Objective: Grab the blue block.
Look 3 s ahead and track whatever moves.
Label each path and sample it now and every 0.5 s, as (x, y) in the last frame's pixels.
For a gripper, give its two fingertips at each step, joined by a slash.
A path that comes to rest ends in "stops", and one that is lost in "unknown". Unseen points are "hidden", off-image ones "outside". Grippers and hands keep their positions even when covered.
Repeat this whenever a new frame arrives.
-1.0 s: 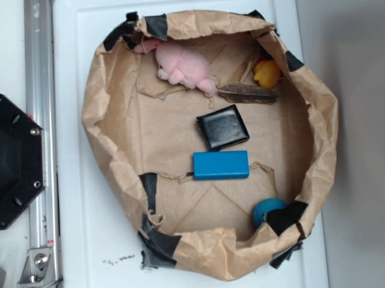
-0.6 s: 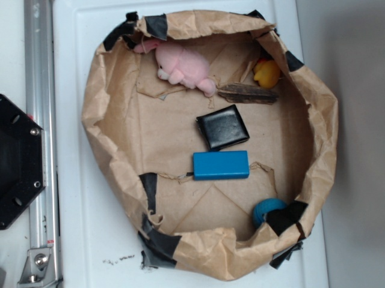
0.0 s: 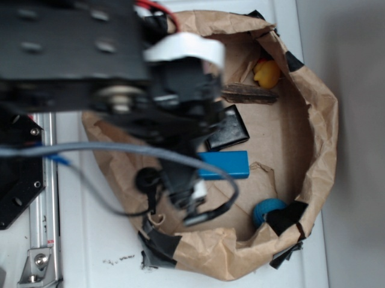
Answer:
blue block: (221, 166) (221, 166) (225, 170) (233, 178) (224, 176) (200, 144) (177, 84)
black leather wallet: (223, 127) (223, 127) (223, 127) hidden (270, 124) hidden (270, 124)
teal ball: (269, 215) (269, 215) (271, 214) (271, 212) (263, 208) (252, 199) (241, 188)
robot's right gripper: (169, 129)/(185, 199) (183, 139)/(199, 193) (209, 155)/(216, 207) (246, 153)/(249, 204) (241, 158)/(243, 199) (224, 138)/(217, 195) (204, 78)/(198, 143)

